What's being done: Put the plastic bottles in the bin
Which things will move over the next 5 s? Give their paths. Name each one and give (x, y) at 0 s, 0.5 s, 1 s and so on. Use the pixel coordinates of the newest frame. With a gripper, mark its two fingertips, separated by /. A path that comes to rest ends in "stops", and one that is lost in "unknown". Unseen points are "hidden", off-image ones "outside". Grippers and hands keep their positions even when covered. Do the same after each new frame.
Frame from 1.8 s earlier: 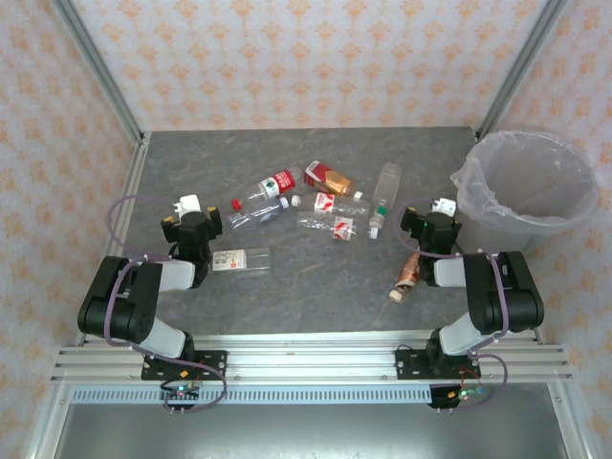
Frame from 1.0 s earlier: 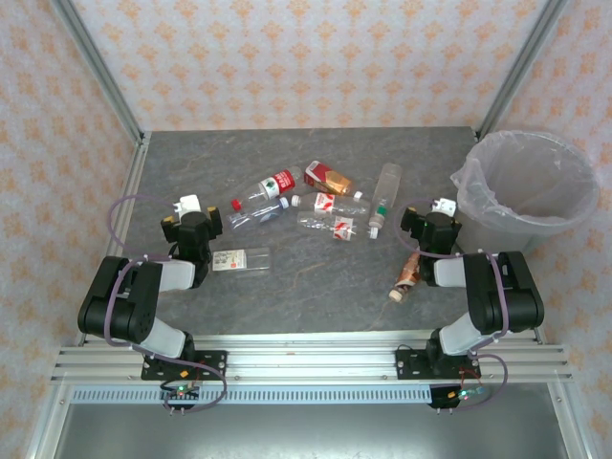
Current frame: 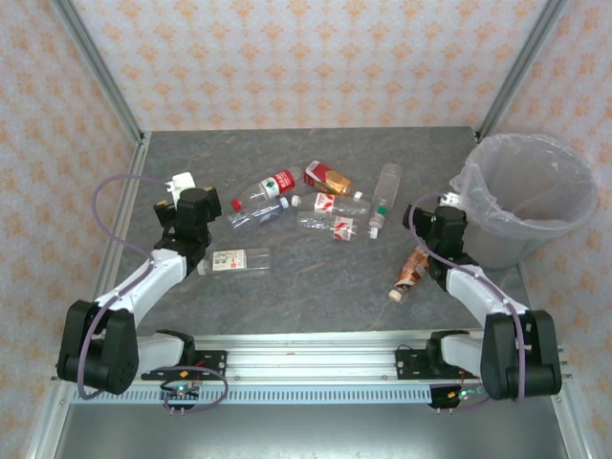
brown-label bottle: (411, 272) (411, 272) (409, 283) (406, 285) (403, 278) (401, 266) (405, 229) (435, 175) (483, 140) hidden hidden
robot's left gripper: (167, 202)/(203, 192) (165, 224)/(197, 205) (178, 231)/(208, 210) (180, 235)/(209, 214) (182, 237)/(211, 217) (188, 237)/(216, 217) (190, 238)/(217, 217) (190, 238)/(216, 216) (190, 239)/(215, 215) (188, 238)/(213, 214) (185, 243)/(210, 219)
robot's right gripper: (416, 208)/(449, 217) (406, 219)/(435, 233) (410, 243)/(437, 264) (408, 264)/(431, 282) (406, 262)/(421, 273) (400, 249)/(415, 257) (402, 207)/(418, 212) (422, 144)/(442, 148) (510, 117)/(533, 128) (532, 144)/(553, 153) (507, 168)/(526, 176)

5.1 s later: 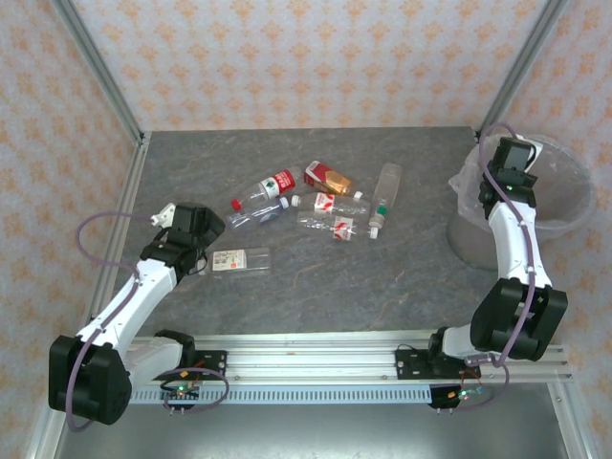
robot's left gripper: (184, 246)/(210, 221) (184, 252)/(210, 228) (185, 256)/(210, 231) (182, 262)/(203, 234) (191, 270)/(206, 238) (201, 287)/(208, 252) (214, 280)/(221, 247) (210, 278)/(217, 245) (219, 275)/(229, 244) (222, 276)/(232, 251) (223, 273)/(232, 252)
robot's right gripper: (504, 172)/(523, 180) (496, 179)/(523, 193) (485, 168)/(521, 188) (451, 158)/(488, 173) (380, 180)/(413, 174) (352, 199)/(383, 194) (356, 193)/(387, 191) (358, 196)/(390, 195) stops

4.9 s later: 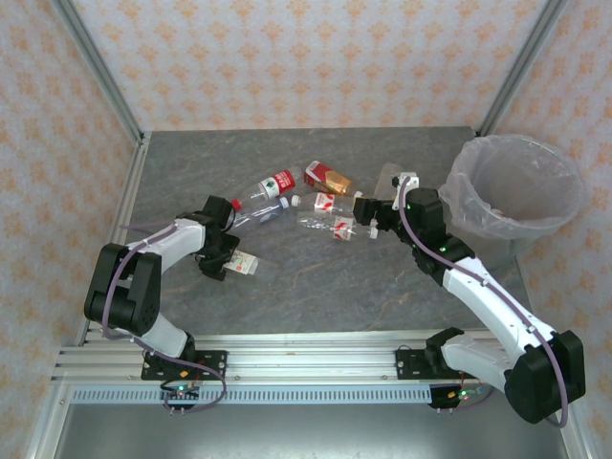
square bottle with white label: (247, 265) (247, 259) (262, 238) (278, 224) (288, 219) (289, 216) (292, 217) (308, 205) (335, 179) (394, 138) (481, 124)
robot's left gripper: (223, 273)/(232, 252) (222, 264)/(233, 243) (239, 229)/(254, 212) (257, 205)/(275, 192) (271, 199)/(289, 188) (274, 198)/(292, 187) (272, 200)/(298, 184) (248, 193)/(275, 176) (223, 201)/(254, 184) (224, 208)/(254, 192) (230, 212)/(261, 197)
robot's right gripper: (360, 199)/(392, 199) (356, 204)/(386, 207) (326, 215)/(351, 220) (282, 238)/(305, 232) (279, 236)/(294, 232) (281, 235)/(292, 232) (286, 236)/(297, 232) (301, 236)/(315, 233) (328, 201)/(344, 199) (365, 163)/(384, 162) (463, 146)/(485, 153)

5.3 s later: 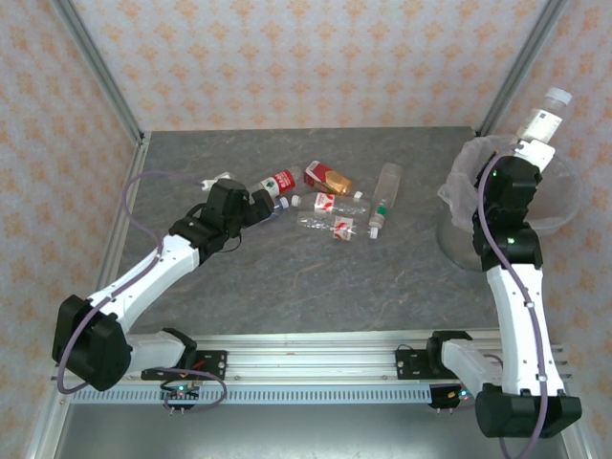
square bottle with white label: (537, 132) (533, 149) hidden hidden hidden hidden hidden hidden (493, 213) stops
robot's left gripper: (234, 214)/(264, 200) (233, 214)/(264, 199) (228, 217)/(260, 203) (223, 220)/(254, 205) (216, 221)/(247, 205) (211, 218)/(244, 205) (214, 217)/(246, 208) (219, 213)/(248, 204) (234, 206)/(261, 198) (244, 222)/(271, 216) (245, 229)/(274, 233)
robot's right gripper: (504, 158)/(525, 168) (505, 175)/(524, 184) (501, 185)/(528, 194) (503, 186)/(536, 199) (499, 180)/(534, 197) (480, 167)/(520, 187) (447, 160)/(482, 175) (390, 176)/(424, 181) (376, 191)/(410, 193) (372, 193)/(406, 195) (374, 195)/(408, 198)

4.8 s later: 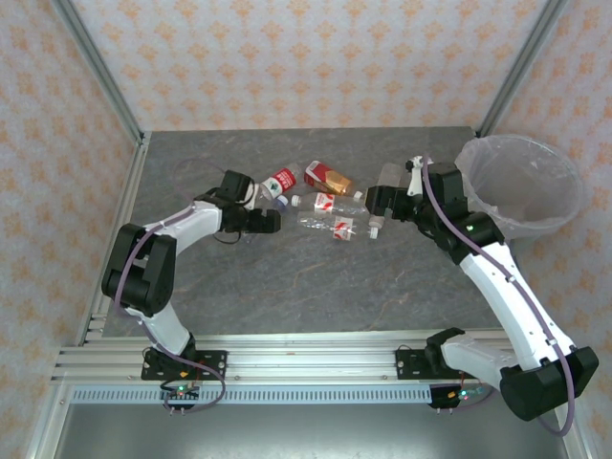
blue-tinted unlabelled bottle: (264, 219) (267, 220) hidden (270, 224) (282, 218) (298, 210) (311, 208) (323, 210) (327, 210) stops
robot's left gripper: (246, 225)/(275, 225) (243, 233)/(268, 239) (249, 232)/(268, 238) (255, 237)/(270, 242) (262, 236)/(276, 238) (277, 229)/(292, 232) (301, 233)/(314, 237) (308, 234)/(320, 238) (313, 232)/(325, 237) stops
robot's right gripper: (372, 194)/(407, 197) (374, 195)/(409, 197) (375, 196)/(410, 198) (374, 197)/(409, 200) (370, 194)/(404, 197) (363, 193)/(394, 198) (345, 187)/(370, 197) (321, 184)/(343, 195) (313, 188)/(333, 196) (316, 192)/(332, 199) (318, 194)/(330, 198)

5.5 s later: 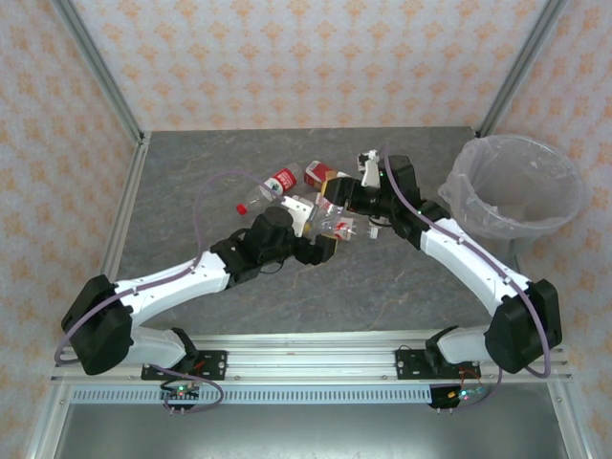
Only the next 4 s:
blue-tinted unlabelled bottle: (330, 208) (346, 210) (386, 197) (427, 183) (459, 172) hidden hidden (512, 186) hidden
robot's left gripper: (309, 227)/(334, 240) (289, 212)/(320, 225) (249, 213)/(285, 210) (253, 221)/(288, 218) (256, 224)/(290, 219) (255, 225)/(290, 220) (253, 228)/(287, 222) (249, 231)/(284, 224) (248, 231)/(283, 223)
robot's right gripper: (324, 189)/(336, 193) (341, 186)/(356, 190) (367, 169)/(384, 172) (423, 152)/(445, 156) (466, 140)/(491, 147) (512, 138)/(535, 150) (515, 149)/(534, 162) (512, 169)/(528, 182) (507, 186)/(526, 201)

